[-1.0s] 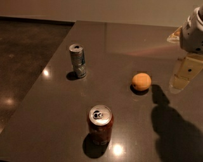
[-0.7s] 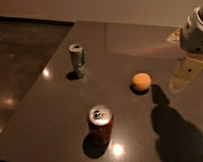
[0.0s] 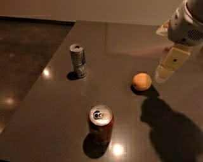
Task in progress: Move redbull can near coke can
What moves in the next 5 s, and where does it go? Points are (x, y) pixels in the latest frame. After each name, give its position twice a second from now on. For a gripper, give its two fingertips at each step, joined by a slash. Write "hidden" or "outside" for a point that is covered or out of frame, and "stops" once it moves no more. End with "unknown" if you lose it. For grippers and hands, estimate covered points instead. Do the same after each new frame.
silver and blue Red Bull can: (78, 61) (78, 61) (78, 61) (78, 61) (78, 61) (78, 61) (79, 62) (81, 64) (84, 68) (90, 78) (95, 87)
robot gripper: (159, 81)/(157, 33) (136, 76)/(137, 32) (112, 70)/(117, 32) (93, 67)/(100, 33) (82, 69)/(88, 38) (75, 69)/(79, 42) (74, 65)/(76, 46) (75, 64)/(75, 49) (80, 70)/(77, 53) (88, 81)/(81, 64) (95, 90)/(85, 73)

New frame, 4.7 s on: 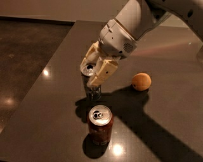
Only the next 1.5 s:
silver and blue Red Bull can: (91, 83) (97, 89) (100, 92) (101, 95)
robot gripper: (90, 86)/(82, 68) (97, 92)/(87, 76) (101, 97)/(89, 81) (102, 100)/(90, 84)

